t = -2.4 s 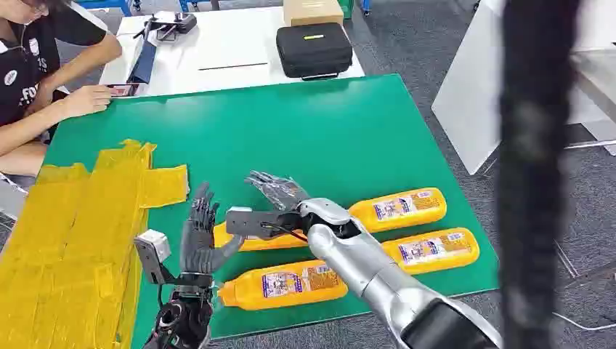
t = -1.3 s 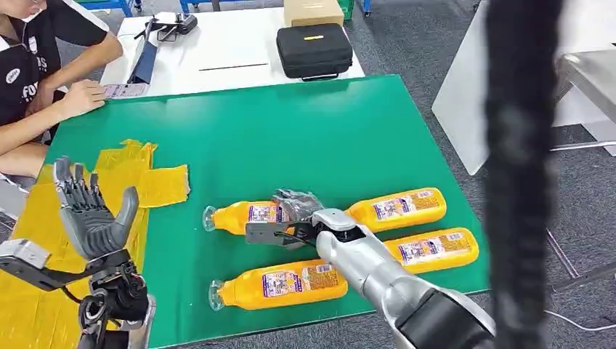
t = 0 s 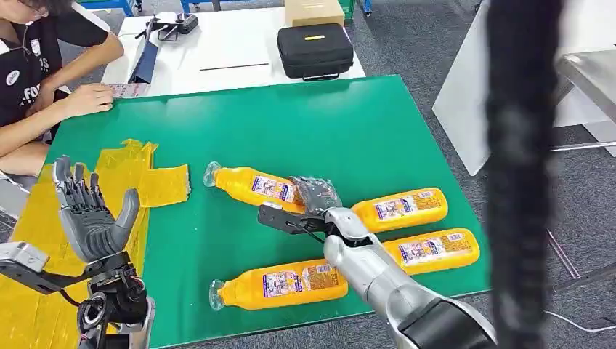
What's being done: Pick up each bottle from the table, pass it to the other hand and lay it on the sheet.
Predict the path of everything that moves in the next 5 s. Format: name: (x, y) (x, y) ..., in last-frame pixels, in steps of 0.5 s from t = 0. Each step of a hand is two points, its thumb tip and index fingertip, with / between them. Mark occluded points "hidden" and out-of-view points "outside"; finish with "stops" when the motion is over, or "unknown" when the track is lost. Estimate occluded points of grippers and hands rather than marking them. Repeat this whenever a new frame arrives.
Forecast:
orange juice bottle: (268, 190) (295, 144) (319, 138) (295, 146) (280, 151) (267, 159) (232, 176) (216, 183) (198, 175) (167, 157) (148, 157)
left robot hand: (133, 190)/(95, 174) (190, 191)/(136, 140) (224, 184)/(181, 120) (249, 197)/(221, 123) (264, 207)/(245, 126) (263, 209)/(245, 128) (257, 210)/(242, 126) (250, 208)/(237, 141) (233, 193)/(218, 150) (199, 170)/(172, 133) (175, 174)/(139, 134)
right robot hand: (294, 212)/(290, 178) (294, 191)/(324, 148) (300, 188)/(340, 149) (288, 193)/(321, 149) (283, 197)/(311, 150) (275, 205)/(300, 155) (249, 222)/(264, 167) (236, 230)/(247, 173) (233, 235)/(244, 171) (231, 243)/(243, 166) (235, 247)/(241, 171)

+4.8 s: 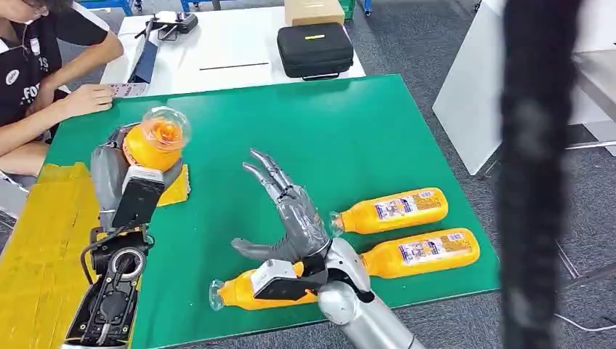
orange juice bottle: (154, 146) (140, 174) (125, 203) (123, 209) (126, 199) (127, 194) (129, 193) (126, 158) (95, 93) (104, 80) (108, 80)
left robot hand: (181, 165)/(140, 123) (166, 188)/(139, 150) (150, 211)/(139, 177) (145, 216)/(132, 180) (151, 204)/(124, 162) (164, 194)/(130, 154) (180, 191)/(144, 153) (192, 189)/(154, 152) (193, 193)/(154, 159) stops
right robot hand: (232, 242)/(243, 164) (239, 254)/(239, 181) (246, 267)/(236, 198) (248, 274)/(234, 209) (263, 297)/(239, 235) (284, 314)/(257, 254) (304, 319)/(281, 261) (308, 309)/(293, 250) (295, 294)/(285, 232) (296, 295)/(278, 245) (298, 290)/(284, 242)
human hand on the left: (104, 86)/(116, 90) (104, 86)/(116, 90) (104, 87)/(116, 90) (105, 87)/(118, 91) (102, 86)/(114, 90) (95, 113)/(106, 121) (87, 159)/(95, 173) (80, 158)/(98, 182) (88, 105)/(122, 113) (104, 103)/(131, 112) (103, 98)/(122, 108)

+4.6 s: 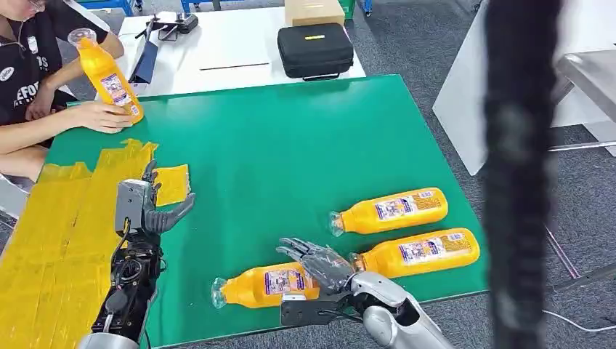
orange juice bottle: (283, 283) (286, 271) (287, 262) (286, 259) (287, 227) (302, 196) (314, 172) (309, 162) (267, 174) (225, 190) (219, 193)
left robot hand: (193, 194)/(154, 160) (195, 195)/(155, 162) (196, 197)/(156, 163) (198, 198)/(159, 164) (199, 200)/(160, 166) (198, 191)/(168, 146) (218, 201)/(206, 138) (243, 214)/(243, 137) (250, 215)/(253, 135) (247, 213)/(250, 136) (242, 211)/(241, 149)
right robot hand: (296, 296)/(276, 249) (298, 289)/(286, 241) (300, 283)/(293, 237) (302, 278)/(294, 240) (300, 253)/(307, 212) (304, 228)/(326, 189) (310, 206)/(339, 169) (305, 197)/(336, 158) (271, 212)/(293, 166) (237, 230)/(250, 178) (231, 232)/(244, 183)
human hand on the left: (108, 104)/(132, 116) (101, 96)/(119, 107) (97, 90)/(109, 99) (98, 90)/(110, 100) (96, 90)/(109, 99) stops

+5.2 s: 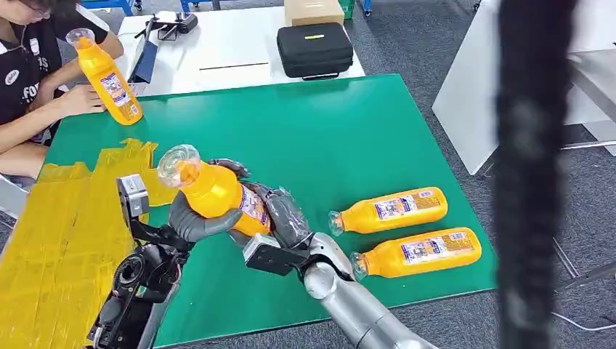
orange juice bottle: (217, 193) (218, 194) (192, 179) (136, 183) (154, 210) (163, 203) (170, 180) (173, 169) (173, 171) (173, 172) (162, 166)
left robot hand: (241, 210)/(241, 165) (237, 207)/(229, 157) (218, 183)/(205, 148) (174, 197)/(165, 148) (183, 217)/(181, 183) (183, 214)/(174, 172) (183, 200)/(154, 149) (183, 182)/(134, 124) (190, 183)/(136, 121) (189, 180)/(129, 118) (186, 177)/(123, 118)
right robot hand: (230, 230)/(243, 182) (229, 249)/(236, 169) (241, 248)/(256, 166) (296, 224)/(328, 152) (332, 214)/(376, 152) (334, 218)/(368, 156) (342, 217)/(371, 153) (372, 206)/(387, 146) (389, 202)/(402, 148) (393, 200)/(403, 160) (391, 200)/(395, 163)
human hand on the left: (94, 87)/(107, 96) (94, 87)/(107, 96) (43, 27)/(52, 24) (40, 27)/(49, 22) (40, 26)/(49, 22) (43, 26)/(52, 22) (45, 28)/(54, 23) (53, 40)/(63, 38) (84, 84)/(97, 97) (78, 115)/(85, 126) (131, 143)/(153, 164)

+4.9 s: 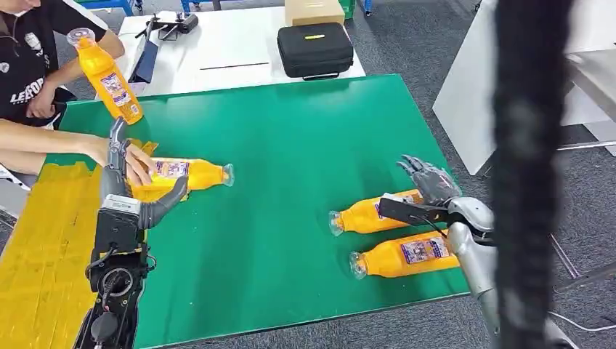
orange juice bottle: (173, 174) (115, 131) (139, 94) stops
orange juice bottle: (392, 211) (390, 210) (389, 208) (390, 207) (390, 206) (390, 206) (390, 206) (390, 206) (389, 205) (388, 202) (388, 197)
left robot hand: (186, 176)/(122, 118) (187, 177)/(124, 118) (189, 174)/(129, 117) (188, 179)/(128, 126) (187, 182)/(126, 129) (189, 180)/(133, 127) (193, 181)/(139, 129) (198, 181)/(144, 129) (200, 181)/(148, 130) (203, 181)/(152, 131) (207, 180)/(157, 131)
right robot hand: (392, 200)/(397, 163) (389, 200)/(390, 163) (389, 197)/(390, 163) (392, 195)/(390, 148) (397, 219)/(396, 169) (410, 226)/(412, 181) (412, 226)/(417, 177) (410, 225)/(417, 177) (406, 221)/(413, 175) (404, 217)/(409, 174) (404, 213)/(405, 176)
human hand on the left: (138, 148)/(157, 171) (104, 122)/(138, 138) (129, 108)/(153, 111) (92, 81)/(107, 90) (89, 83)/(102, 94) stops
human hand on the right: (28, 105)/(28, 117) (33, 104)/(31, 117) (35, 105)/(33, 118) (39, 97)/(38, 111) stops

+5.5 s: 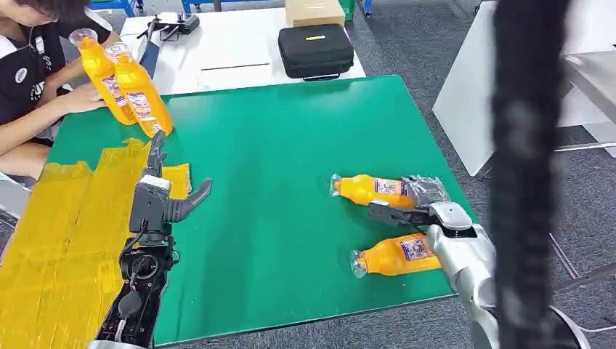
orange juice bottle: (387, 192) (384, 179) (387, 145) (372, 124) (325, 132) (263, 152) (243, 164) (229, 169) (201, 164) (157, 170) (115, 185)
left robot hand: (210, 178)/(162, 131) (211, 180)/(162, 131) (226, 181)/(187, 124) (246, 192)/(222, 122) (260, 200)/(244, 124) (265, 196)/(243, 124) (260, 194)/(245, 125) (254, 190)/(251, 141) (229, 174)/(212, 133) (191, 172)/(174, 137) (157, 183)/(151, 150)
right robot hand: (403, 209)/(401, 178) (398, 204)/(402, 170) (379, 177)/(406, 148) (353, 160)/(393, 134) (315, 169)/(349, 138) (268, 194)/(290, 152) (250, 207)/(269, 163) (238, 211)/(256, 167) (246, 214)/(260, 155) (267, 215)/(280, 146) (293, 214)/(307, 143)
human hand on the left: (92, 85)/(106, 94) (88, 82)/(102, 92) (72, 62)/(87, 67) outside outside outside outside outside outside (50, 32)/(70, 40) (85, 78)/(102, 91)

